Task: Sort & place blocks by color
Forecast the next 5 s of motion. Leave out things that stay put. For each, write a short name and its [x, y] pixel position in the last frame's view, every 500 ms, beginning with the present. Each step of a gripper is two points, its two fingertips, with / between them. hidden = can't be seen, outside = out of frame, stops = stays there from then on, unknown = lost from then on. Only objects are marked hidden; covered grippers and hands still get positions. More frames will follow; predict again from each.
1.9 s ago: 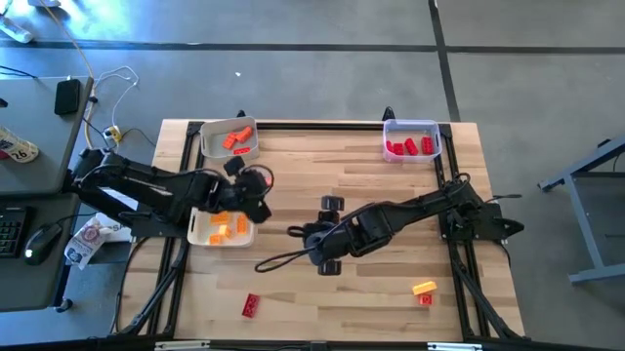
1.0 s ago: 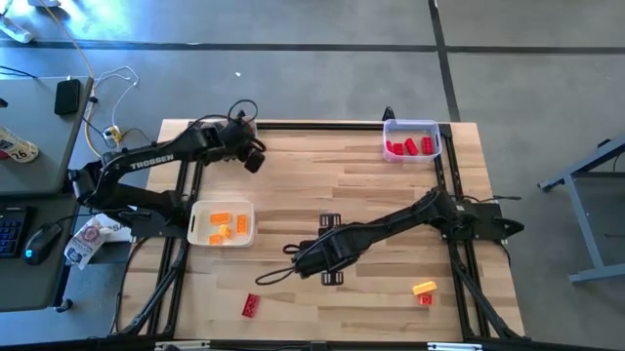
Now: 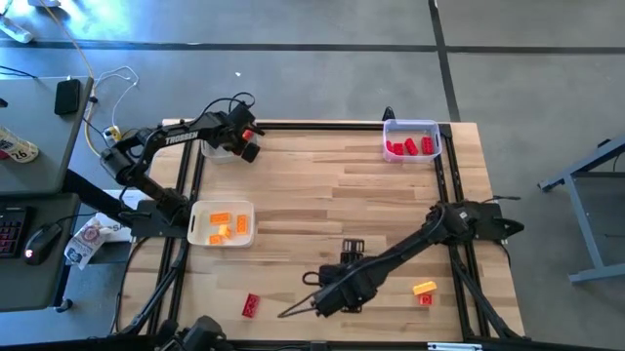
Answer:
yellow brick: [424, 288] [424, 288] [424, 288] hidden [424, 288] [424, 288] [424, 288] hidden hidden [338, 257] [324, 247]
robot's left gripper: [234, 145]/[239, 148] [229, 147]/[238, 153] [226, 152]/[235, 158] [230, 147]/[239, 153] [239, 151]/[246, 158] [241, 153]/[248, 161] [241, 153]/[247, 161] [241, 153]/[248, 161] [247, 161]/[252, 172] [259, 176]/[261, 188] [269, 197]/[268, 210]
robot's right gripper: [348, 277]/[349, 263] [377, 283]/[376, 270] [397, 290]/[396, 277] [411, 300]/[409, 286] [416, 300]/[413, 287] [416, 295]/[413, 282] [422, 290]/[419, 278] [418, 287]/[418, 283] [382, 277]/[383, 273] [343, 262]/[344, 257] [311, 250]/[312, 246]

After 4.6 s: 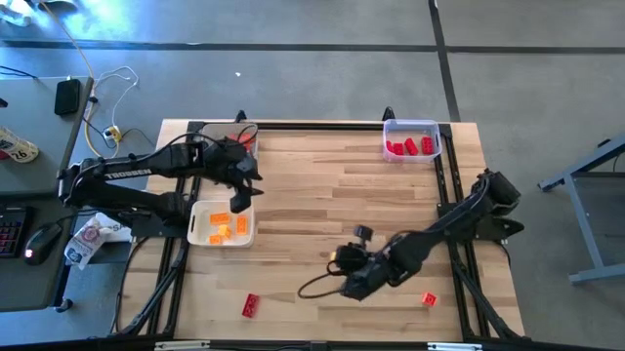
yellow brick: [338, 257] [321, 244] [304, 231] [290, 220] [283, 217] [277, 215] [264, 212] [249, 212] [243, 216] hidden hidden
robot's left gripper: [262, 180]/[263, 192] [271, 202]/[269, 215] [278, 214]/[275, 228] [285, 214]/[280, 229] [289, 214]/[288, 221] [284, 217]/[283, 222] [258, 218]/[258, 222] [242, 212]/[243, 217] [234, 217]/[235, 221] [233, 219]/[234, 223] [232, 219]/[234, 226]
robot's right gripper: [336, 260]/[337, 255] [306, 248]/[306, 243] [287, 236]/[288, 230] [281, 220]/[283, 214] [281, 219]/[282, 214] [285, 228]/[288, 217] [307, 252]/[310, 240] [340, 270]/[344, 257] [379, 291]/[382, 278] [409, 304]/[413, 290] [431, 309]/[434, 295]

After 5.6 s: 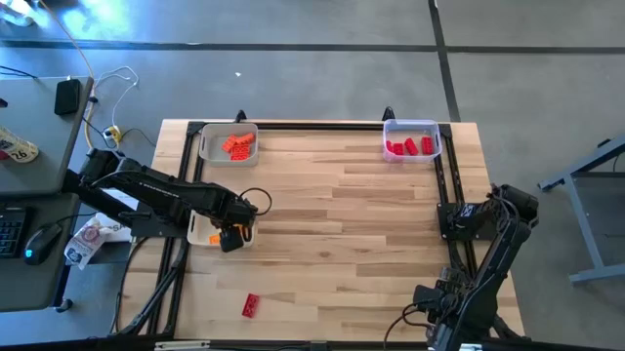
small orange brick: hidden hidden hidden hidden hidden [366, 287] [333, 270] [313, 256] [309, 246] [304, 236] [303, 234]
robot's left gripper: [230, 221]/[233, 233] [230, 221]/[233, 233] [230, 221]/[233, 232] [231, 220]/[234, 231] [232, 220]/[236, 231] [234, 220]/[237, 232] [257, 221]/[259, 232] [285, 222]/[283, 235] [296, 225]/[294, 239] [302, 224]/[299, 238] [301, 229]/[298, 244]
robot's right gripper: [435, 308]/[438, 294] [431, 311]/[435, 298] [430, 306]/[434, 294] [424, 305]/[426, 297] [402, 301]/[405, 294] [366, 293]/[368, 285] [332, 279]/[333, 271] [312, 265]/[313, 257] [301, 247]/[302, 239] [300, 242]/[301, 234] [299, 239]/[300, 231]

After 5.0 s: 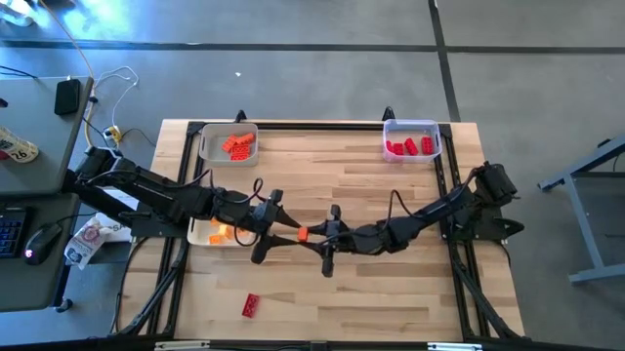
small orange brick: [303, 234] [301, 229] [300, 229] [298, 227] [283, 199] [260, 157] hidden [248, 142] [249, 146] stops
robot's left gripper: [301, 229]/[298, 244] [304, 222]/[301, 237] [304, 224]/[302, 233] [303, 224]/[302, 232] [288, 194]/[289, 202] [258, 152]/[262, 157] [243, 138]/[248, 142] [239, 141]/[246, 146] [238, 143]/[247, 150] [227, 148]/[239, 156] [229, 167]/[240, 176]
robot's right gripper: [299, 239]/[300, 231] [297, 237]/[299, 229] [296, 237]/[297, 229] [296, 241]/[298, 227] [300, 245]/[303, 231] [302, 245]/[304, 231] [302, 245]/[305, 231] [303, 246]/[306, 232] stops

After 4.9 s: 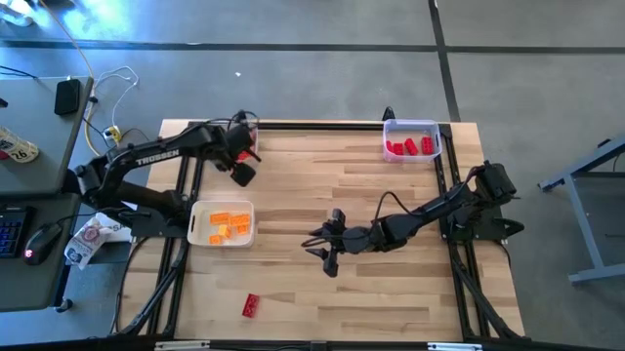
red brick: [251, 305] [251, 305] [251, 305] [251, 305] [251, 305] [251, 305] hidden hidden hidden hidden [267, 282]
robot's left gripper: [228, 163]/[239, 172] [229, 189]/[240, 198] [225, 223]/[235, 233] [229, 252]/[238, 263] [234, 280]/[244, 291] [240, 292]/[250, 302] [244, 296]/[255, 305] [246, 296]/[257, 305] [246, 292]/[255, 302] [251, 290]/[255, 296] [267, 278]/[270, 285]
robot's right gripper: [306, 249]/[308, 235] [307, 249]/[309, 235] [307, 249]/[310, 235] [307, 250]/[310, 235] [308, 251]/[311, 236] [309, 252]/[311, 238] [309, 252]/[312, 238] [310, 252]/[312, 238] [310, 254]/[312, 240] [311, 256]/[313, 242] [313, 267]/[313, 252]

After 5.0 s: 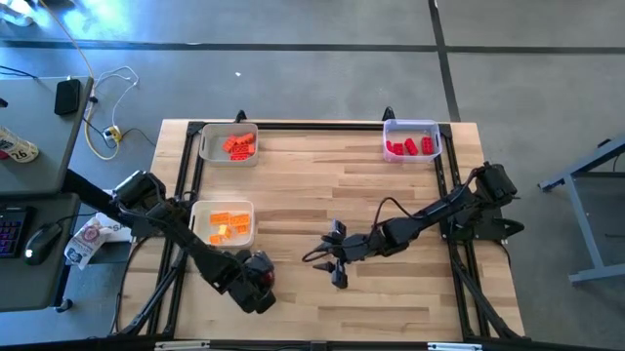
red brick: [267, 282] [292, 282] [311, 282] [315, 278] [320, 274] [324, 270] [325, 263] [323, 252] [333, 217] [348, 182] hidden
robot's left gripper: [267, 278]/[270, 285] [299, 278]/[301, 284] [316, 278]/[317, 286] [325, 275]/[324, 283] [329, 268]/[329, 276] [330, 264]/[330, 273] [331, 260]/[330, 276] [316, 241]/[315, 257] [298, 234]/[295, 251] [283, 227]/[281, 243] [268, 217]/[266, 232]
robot's right gripper: [313, 267]/[313, 252] [319, 281]/[317, 266] [320, 284]/[318, 269] [320, 292]/[317, 276] [314, 287]/[312, 271] [313, 282]/[312, 274] [314, 278]/[313, 270] [311, 264]/[312, 256] [313, 229]/[315, 222] [344, 180]/[349, 175] [371, 156]/[376, 152]

